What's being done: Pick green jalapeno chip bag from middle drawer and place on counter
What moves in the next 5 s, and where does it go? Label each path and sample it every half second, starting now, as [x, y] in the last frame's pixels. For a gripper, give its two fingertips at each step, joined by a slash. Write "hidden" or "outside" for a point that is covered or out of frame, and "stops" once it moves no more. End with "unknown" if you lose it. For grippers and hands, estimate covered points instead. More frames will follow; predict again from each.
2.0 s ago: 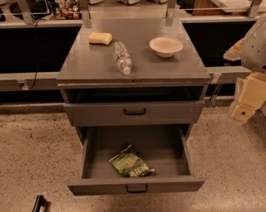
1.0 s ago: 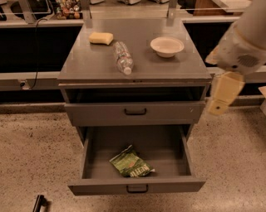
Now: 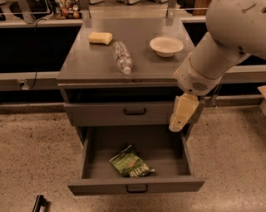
robot gripper: [175, 131]/[172, 123] [153, 133]/[151, 126] [138, 128]/[138, 122] [139, 135]/[138, 128] [141, 145]/[140, 139] [142, 153]/[141, 147] [136, 158]/[135, 152] [130, 157]/[129, 151] [131, 160]/[129, 154] [134, 165]/[133, 160] [134, 170]/[133, 164]

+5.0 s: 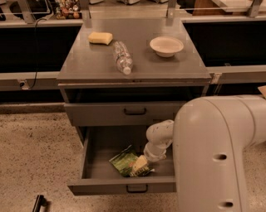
green jalapeno chip bag: [131, 163] [131, 163] [133, 160] [134, 156] [129, 151] [129, 143] [129, 136] [129, 134] [137, 122] [148, 101] [161, 75]
robot gripper: [134, 170]/[133, 164] [136, 170]/[135, 166] [137, 165]/[137, 163] [138, 160]/[138, 158] [137, 154]/[136, 152] [137, 146]/[137, 143] [138, 138]/[138, 135] [138, 136]/[138, 133] [148, 124]/[148, 120] [161, 104]/[162, 100] [174, 79]/[176, 75]

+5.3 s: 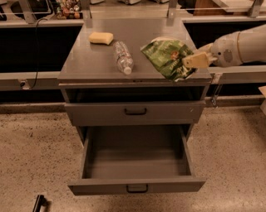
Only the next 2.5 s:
green jalapeno chip bag: [169, 58] [168, 48] [163, 47] [159, 56] [158, 59] [158, 59]
robot gripper: [183, 62]/[185, 58] [181, 50]/[182, 47] [175, 48]/[175, 46] [168, 52]/[169, 49] [166, 54]/[167, 50] [166, 55]/[167, 49]

